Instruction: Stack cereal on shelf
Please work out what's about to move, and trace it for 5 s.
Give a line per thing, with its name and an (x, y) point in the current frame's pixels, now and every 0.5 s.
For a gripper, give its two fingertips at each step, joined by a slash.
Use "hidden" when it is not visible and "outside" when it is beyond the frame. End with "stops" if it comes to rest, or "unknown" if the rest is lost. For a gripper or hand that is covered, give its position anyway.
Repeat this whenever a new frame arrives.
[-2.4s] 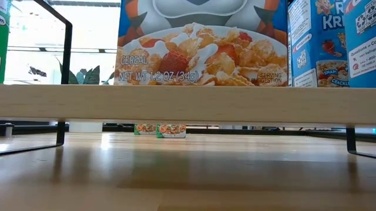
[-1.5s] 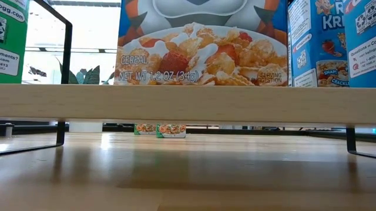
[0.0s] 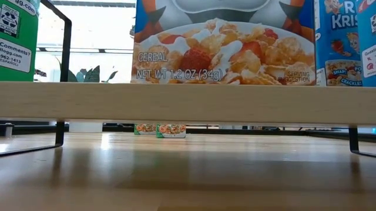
green Apple Jacks cereal box: (171, 118) (171, 118) (171, 118) (171, 118) (171, 118) (171, 118) (171, 118) (171, 118) (169, 117) (157, 65) (138, 12)

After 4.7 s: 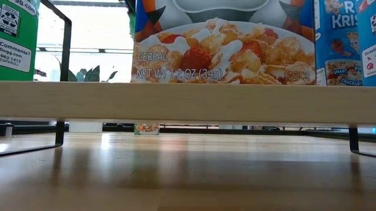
green Apple Jacks cereal box: (150, 30) (121, 9) (86, 10) (69, 22) (65, 25) (66, 30) (67, 38) (63, 41) (59, 39) stops

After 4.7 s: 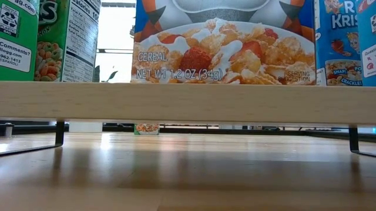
black robot gripper: outside outside outside outside (135, 56)/(170, 56) (135, 67)/(170, 67) (134, 85)/(168, 85) (133, 98)/(167, 98) (135, 103)/(165, 103) (137, 105)/(163, 105) (137, 105)/(163, 105)

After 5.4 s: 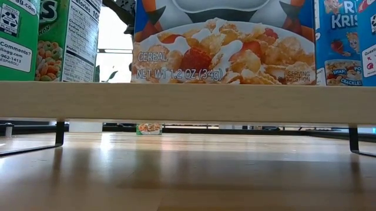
green Apple Jacks cereal box: (149, 117) (149, 117) (149, 117) (148, 117) (147, 117) hidden (129, 19) (112, 30) (102, 42) (103, 44) (102, 49)
black robot gripper: (137, 105)/(163, 105) (137, 105)/(163, 105) (136, 108)/(163, 108) (136, 108)/(161, 108) (137, 92)/(164, 92) (141, 67)/(169, 67) outside outside outside outside outside

